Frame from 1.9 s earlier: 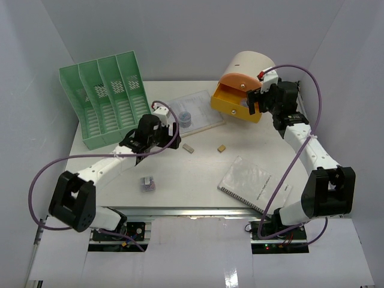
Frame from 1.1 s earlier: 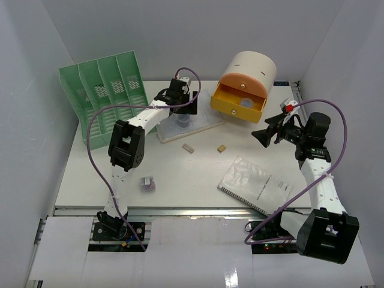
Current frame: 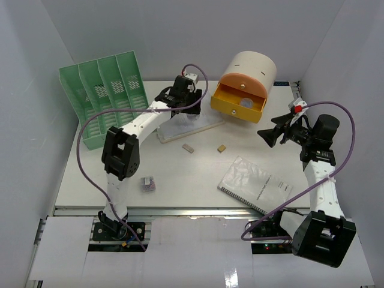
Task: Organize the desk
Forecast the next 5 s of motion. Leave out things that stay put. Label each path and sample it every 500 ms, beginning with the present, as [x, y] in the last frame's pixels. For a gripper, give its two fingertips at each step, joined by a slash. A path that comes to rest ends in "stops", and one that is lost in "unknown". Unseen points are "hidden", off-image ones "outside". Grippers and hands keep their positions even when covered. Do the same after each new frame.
round clear paper clip tub: [193, 112] [242, 78] hidden hidden hidden hidden hidden [241, 104] stops
round clear paper clip tub: [246, 104] [246, 104] [246, 104] [246, 104] [247, 104] [253, 106] [256, 107] stops
robot's left gripper: [188, 108]/[200, 110] [232, 67]/[245, 70] [225, 83]/[238, 87] [224, 86]/[236, 91] [229, 93]/[241, 98] [234, 94]/[246, 100] [238, 96]/[252, 103] [235, 90]/[251, 97] [161, 104]/[183, 113] [118, 150]/[138, 152] [112, 157]/[132, 157]
robot's right gripper: [258, 130]/[271, 119] [269, 129]/[283, 119] [272, 131]/[286, 121] [274, 130]/[288, 121] [276, 130]/[290, 121] [277, 130]/[291, 121] [278, 130]/[292, 122] [274, 134]/[287, 123] [204, 167]/[206, 148] [160, 199]/[157, 180] [153, 194]/[144, 177]

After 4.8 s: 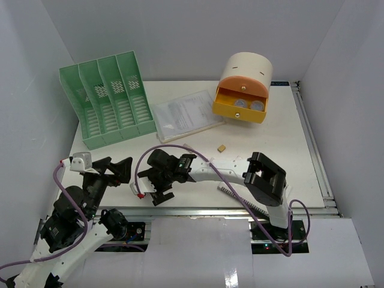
small clear box of clips: hidden hidden [171, 156] [220, 92] [224, 101] [224, 101] hidden hidden hidden hidden hidden
robot's left gripper: [112, 156]/[131, 156] [112, 157]/[132, 157] [111, 157]/[131, 157] [114, 157]/[134, 156] [114, 157]/[134, 156] [130, 155]/[150, 157] [135, 155]/[155, 158] [136, 155]/[155, 158] [159, 153]/[176, 159] [188, 148]/[203, 153] [204, 135]/[219, 137]
robot's right gripper: [158, 200]/[148, 182] [152, 195]/[145, 178] [170, 168]/[169, 158] [220, 96]/[229, 92] [223, 95]/[239, 95] [219, 118]/[223, 101] [233, 128]/[233, 126] [236, 121]/[242, 106] [237, 116]/[244, 99] [241, 114]/[249, 98] [245, 112]/[258, 97]

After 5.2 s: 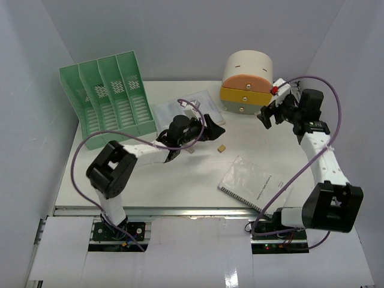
round three-drawer organizer: [247, 82] [247, 82] [247, 82] [247, 82] [247, 82] [245, 85] [244, 86] [244, 86] [244, 86] [244, 86] [243, 91]
robot's left gripper: [211, 130]/[224, 130] [231, 113]/[239, 110] [235, 112]/[241, 108] [240, 112]/[244, 108] [241, 111]/[243, 109] [234, 119]/[235, 118] [229, 129]/[236, 125] [229, 108]/[236, 103] [230, 116]/[235, 112] [233, 113]/[236, 110] [229, 121]/[231, 120]
robot's right gripper: [256, 116]/[271, 103] [268, 137]/[273, 134] [270, 137]/[275, 133] [272, 136]/[278, 133] [275, 136]/[280, 132] [275, 136]/[280, 133] [262, 140]/[268, 135] stops

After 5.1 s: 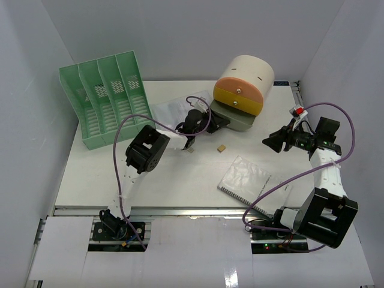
long grey eraser: [188, 148] [188, 148] [188, 148] [188, 148] [188, 148] [188, 148] [188, 148] [188, 148] [188, 148] [191, 149] [207, 130]
robot's left gripper: [227, 124]/[229, 123] [221, 135]/[230, 131] [191, 115]/[206, 118] [144, 143]/[163, 150] [140, 144]/[159, 150] [143, 147]/[162, 151] [163, 156]/[176, 155] [174, 153]/[183, 147] [184, 151]/[195, 143] [187, 150]/[191, 149] [208, 127]/[212, 125]
robot's right gripper: [263, 140]/[270, 135] [243, 157]/[249, 143] [233, 174]/[227, 157] [223, 151]/[216, 141] [224, 153]/[221, 148] [216, 143]/[215, 140] [235, 118]/[239, 114] [233, 128]/[244, 116] [240, 142]/[250, 131] [243, 140]/[254, 128] [247, 140]/[258, 129]

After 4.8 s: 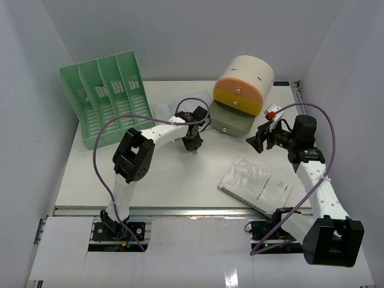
round three-drawer organizer: [241, 95] [241, 95] [241, 95] [241, 95] [242, 92] [243, 89] stops
long grey eraser: [193, 149] [223, 109] [235, 115] hidden hidden hidden hidden hidden hidden hidden hidden
robot's left gripper: [192, 149]/[196, 148] [222, 102]/[226, 100] [221, 112]/[230, 104] [204, 115]/[216, 114] [159, 138]/[176, 146] [155, 137]/[173, 146] [155, 137]/[173, 146] [154, 137]/[172, 146] [153, 136]/[171, 145] [153, 136]/[172, 145] [170, 148]/[184, 156]
robot's right gripper: [246, 139]/[257, 128] [248, 140]/[259, 128] [247, 144]/[257, 131] [229, 163]/[228, 161] [222, 141]/[222, 138] [231, 119]/[238, 107] [230, 124]/[236, 112] [224, 133]/[225, 130] [233, 127]/[240, 116] [227, 142]/[232, 127] [238, 174]/[243, 158]

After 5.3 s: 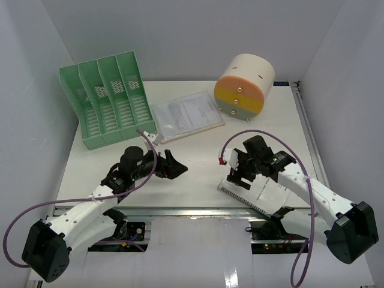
white spiral-bound booklet: [255, 187] [255, 187] [255, 187] [255, 187] [254, 183] [248, 173] [244, 168] [242, 168] [232, 169] [199, 146] [146, 98]
robot's left gripper: [175, 164]/[187, 168] [173, 171]/[184, 172] [168, 174]/[180, 173] [159, 171]/[172, 167] [165, 173]/[176, 169] [181, 177]/[190, 171] [206, 163]/[215, 154] [213, 166]/[218, 159] [216, 160]/[217, 160] [191, 141]/[191, 141] [143, 94]/[143, 94]
robot's right gripper: [236, 184]/[240, 166] [231, 193]/[234, 174] [229, 197]/[231, 177] [231, 194]/[232, 181] [231, 188]/[231, 187] [225, 172]/[225, 171] [221, 169]/[221, 169] [216, 168]/[217, 168] [213, 183]/[216, 163] [232, 145]/[239, 124] [234, 156]/[241, 138]

